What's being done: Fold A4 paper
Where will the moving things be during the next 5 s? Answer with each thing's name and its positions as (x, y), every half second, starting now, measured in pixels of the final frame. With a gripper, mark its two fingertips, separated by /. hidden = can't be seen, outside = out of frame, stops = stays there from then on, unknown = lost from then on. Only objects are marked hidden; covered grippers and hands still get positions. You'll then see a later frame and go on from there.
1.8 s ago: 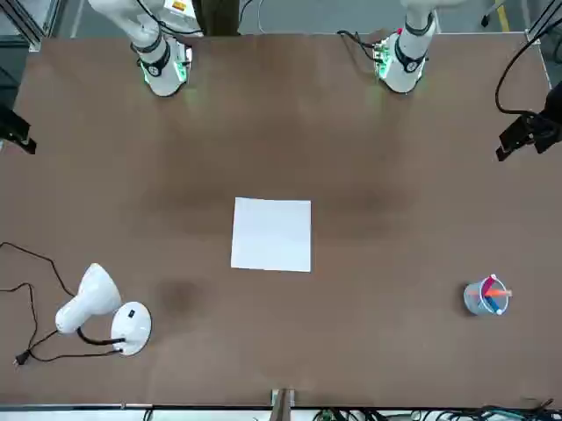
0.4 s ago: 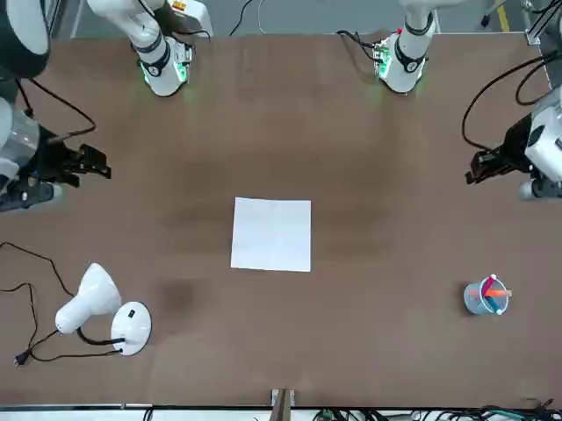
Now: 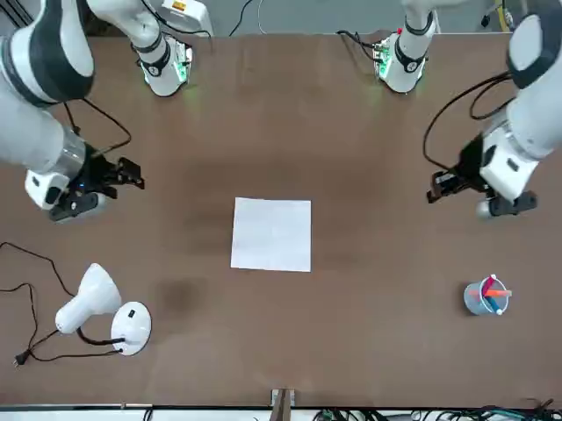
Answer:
left gripper: (142, 189)/(144, 182) (181, 195)/(182, 189) (198, 195)/(198, 189) (205, 206)/(206, 201) (217, 215)/(218, 210) (229, 222)/(229, 216) (234, 224)/(235, 218) (236, 223)/(237, 218) (238, 222)/(239, 217) (242, 221)/(243, 216) (247, 220)/(248, 214)
right gripper: (430, 203)/(428, 196) (363, 221)/(360, 214) (319, 229)/(316, 223) (305, 233)/(303, 227) (301, 244)/(299, 238) (298, 251)/(296, 245) stops

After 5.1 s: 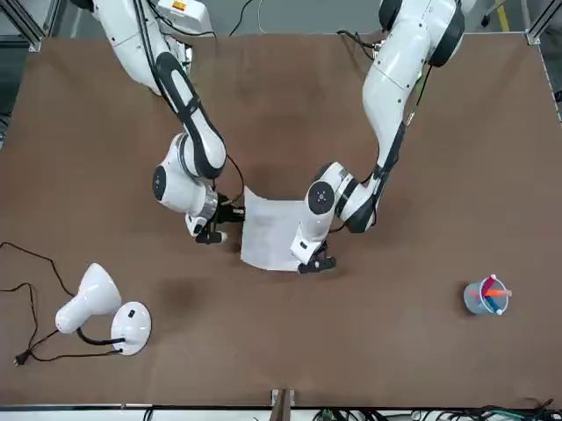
white A4 paper sheet: (275, 232) (279, 232) (284, 232) (287, 232) (289, 232) stops
left gripper: (248, 219)/(249, 214) (256, 219)/(256, 214) (264, 218)/(264, 213) (269, 217)/(270, 212) (274, 212)/(275, 207) (276, 209)/(277, 204) (278, 208)/(279, 203) (278, 208)/(279, 203) (280, 212)/(281, 207) (280, 220)/(281, 215) (279, 230)/(280, 224)
right gripper: (296, 252)/(294, 246) (296, 252)/(294, 246) (296, 252)/(294, 246) (296, 252)/(294, 246) (296, 252)/(294, 246) (296, 252)/(294, 246) (297, 252)/(296, 247) (312, 260)/(311, 254) (328, 267)/(326, 261) (334, 278)/(332, 272) (342, 300)/(339, 293)

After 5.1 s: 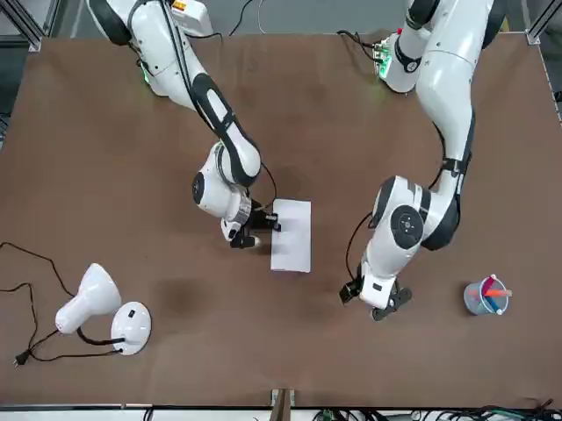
left gripper: (279, 232)/(280, 226) (279, 243)/(280, 238) (278, 251)/(278, 246) (278, 257)/(278, 252) (278, 263)/(279, 258) (281, 252)/(282, 247) (259, 223)/(261, 218) (194, 196)/(196, 191) (130, 182)/(132, 176) (68, 156)/(70, 149) (43, 144)/(46, 136)
right gripper: (344, 304)/(341, 297) (359, 312)/(356, 304) (398, 317)/(394, 308) (441, 296)/(438, 287) (464, 257)/(462, 248) (497, 194)/(494, 185) (521, 152)/(517, 143) (521, 144)/(517, 135) (521, 143)/(517, 135) (521, 150)/(517, 141) (518, 155)/(515, 146)

